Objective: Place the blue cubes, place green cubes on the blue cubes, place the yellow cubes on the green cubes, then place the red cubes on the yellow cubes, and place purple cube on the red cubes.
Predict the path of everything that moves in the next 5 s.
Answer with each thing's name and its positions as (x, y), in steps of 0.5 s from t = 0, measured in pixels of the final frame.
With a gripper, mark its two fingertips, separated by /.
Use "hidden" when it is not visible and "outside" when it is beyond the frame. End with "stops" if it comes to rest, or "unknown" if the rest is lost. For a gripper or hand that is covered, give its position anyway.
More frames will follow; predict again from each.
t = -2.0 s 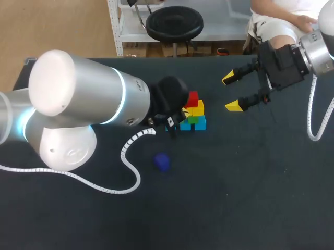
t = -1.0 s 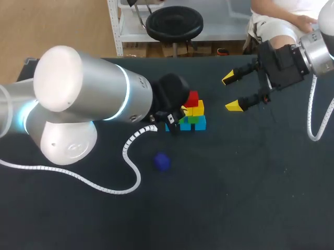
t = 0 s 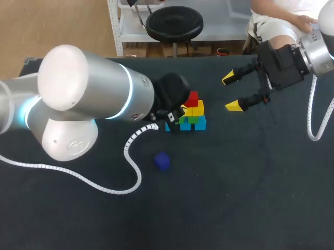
robot's left gripper: (183, 111)/(183, 111) (183, 110)/(183, 110) (182, 109)/(182, 109) (182, 107)/(182, 107) (185, 105)/(185, 105) (182, 105)/(182, 106) (184, 104)/(184, 104) (189, 112)/(190, 117) (177, 111)/(175, 139) (177, 124)/(166, 152) (172, 145)/(157, 171)

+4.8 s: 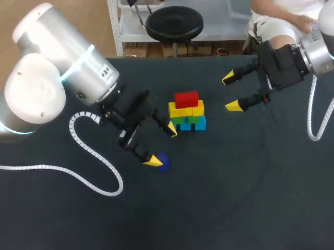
robot's left gripper: (174, 136)/(160, 163) (165, 149)/(150, 173) (169, 141)/(154, 164) (170, 140)/(155, 163) (168, 145)/(150, 167) (168, 145)/(150, 166) (164, 149)/(148, 171) (169, 146)/(153, 166) (164, 155)/(155, 166) (164, 156)/(160, 164) (159, 155)/(160, 162)

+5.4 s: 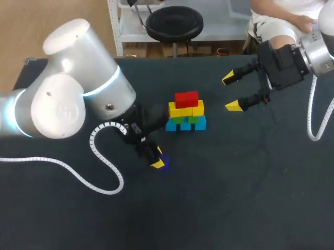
purple cube: (163, 162) (167, 160) (167, 160) (167, 159) (167, 158) (167, 158) (170, 146) (174, 134) (177, 122) (175, 113) (173, 104)
robot's left gripper: (159, 158)/(160, 165) (163, 155)/(164, 162) (164, 151)/(165, 164) (164, 145)/(166, 167) (163, 144)/(162, 168) (164, 149)/(163, 163) (167, 150)/(167, 157) (170, 134)/(169, 142) (175, 118)/(174, 126) (169, 100)/(168, 107) (168, 94)/(168, 102)

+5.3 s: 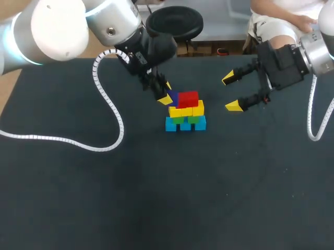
purple cube: (172, 98) (172, 95) (175, 92) (181, 91) (186, 93) (185, 94) (185, 93) (186, 92) stops
robot's left gripper: (168, 94)/(168, 102) (168, 94)/(168, 102) (170, 88)/(173, 94) (173, 86)/(177, 93) (180, 90)/(184, 97) (177, 90)/(181, 97) (179, 91)/(183, 98) (180, 86)/(184, 93) stops

